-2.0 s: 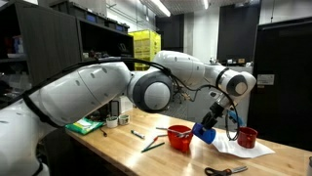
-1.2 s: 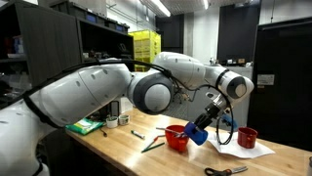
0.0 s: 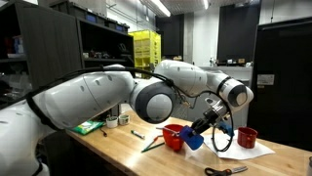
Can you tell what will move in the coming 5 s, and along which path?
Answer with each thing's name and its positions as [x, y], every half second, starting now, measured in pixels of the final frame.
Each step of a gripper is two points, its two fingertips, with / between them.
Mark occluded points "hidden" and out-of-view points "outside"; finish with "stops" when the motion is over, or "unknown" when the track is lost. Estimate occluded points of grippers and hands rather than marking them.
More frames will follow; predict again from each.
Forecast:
blue plastic cup: [191, 138] [191, 138] [193, 140] [196, 142] [199, 144] stops
gripper: [186, 133]/[188, 137] [186, 133]/[187, 137] [186, 134]/[187, 138] [187, 133]/[189, 137] [194, 132]/[196, 137] [202, 127]/[205, 132] [213, 126]/[218, 132] [219, 121]/[226, 127] [222, 118]/[230, 124] [222, 118]/[230, 124] [217, 118]/[227, 123]

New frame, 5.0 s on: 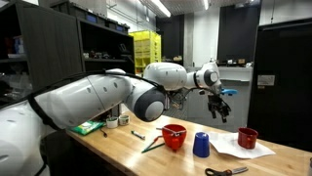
gripper: [217, 118]/[227, 123] [212, 119]/[223, 122] [211, 120]/[222, 123] [205, 122]/[216, 126] [199, 120]/[211, 123] [189, 119]/[201, 122] [182, 122]/[195, 124] [182, 125]/[196, 127] [181, 128]/[194, 130] [180, 131]/[194, 133] [181, 136]/[193, 137]

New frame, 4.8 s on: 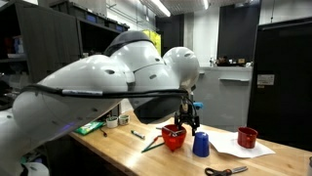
bright red rounded mug: [174, 137] [175, 135] [176, 133] [177, 131] [177, 128] [177, 126] [178, 120] [169, 115] [159, 115] [150, 118] [149, 118]
gripper: [180, 133]/[193, 136] [184, 138]/[190, 139] [187, 137]/[189, 137] [188, 130]/[189, 130] [187, 127]/[188, 127] [187, 125]/[188, 125] [189, 119]/[189, 119] [181, 114]/[182, 114] [167, 114]/[167, 114] [157, 117]/[158, 117] [156, 119]/[159, 120]

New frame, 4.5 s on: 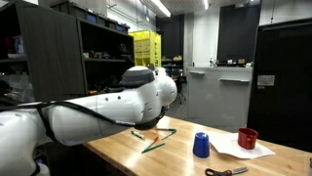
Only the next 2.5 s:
gripper: [157, 117]/[157, 118] [156, 119]/[159, 120] [156, 116]/[164, 118] [163, 109]/[173, 111] [176, 105]/[187, 107] [186, 104]/[198, 106]

